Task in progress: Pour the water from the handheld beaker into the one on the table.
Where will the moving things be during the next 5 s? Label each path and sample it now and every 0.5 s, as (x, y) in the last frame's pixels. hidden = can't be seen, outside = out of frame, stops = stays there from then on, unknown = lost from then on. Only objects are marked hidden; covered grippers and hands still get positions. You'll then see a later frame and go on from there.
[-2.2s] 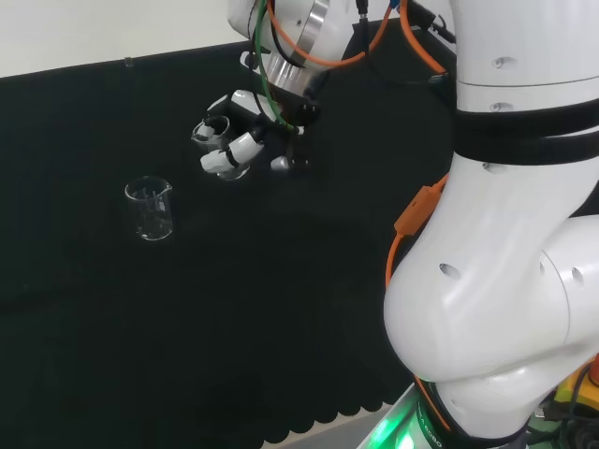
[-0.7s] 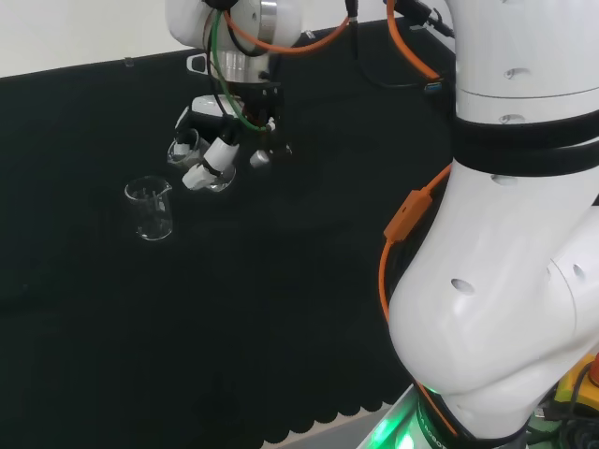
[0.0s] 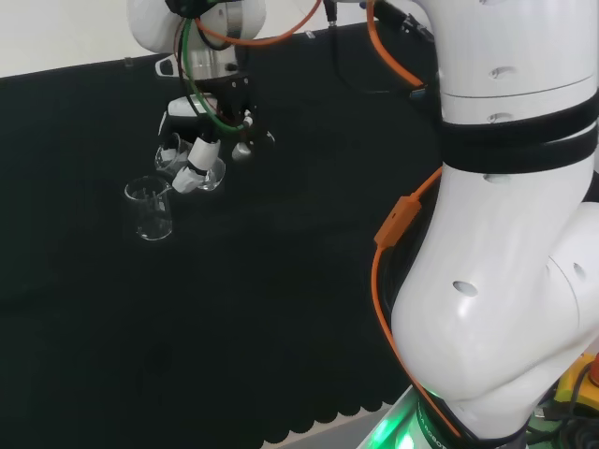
clear glass beaker: (190, 164) (188, 168) (186, 168) (185, 166) (185, 166) (186, 166) (187, 166) (187, 166) (181, 165) (174, 164) (175, 163)

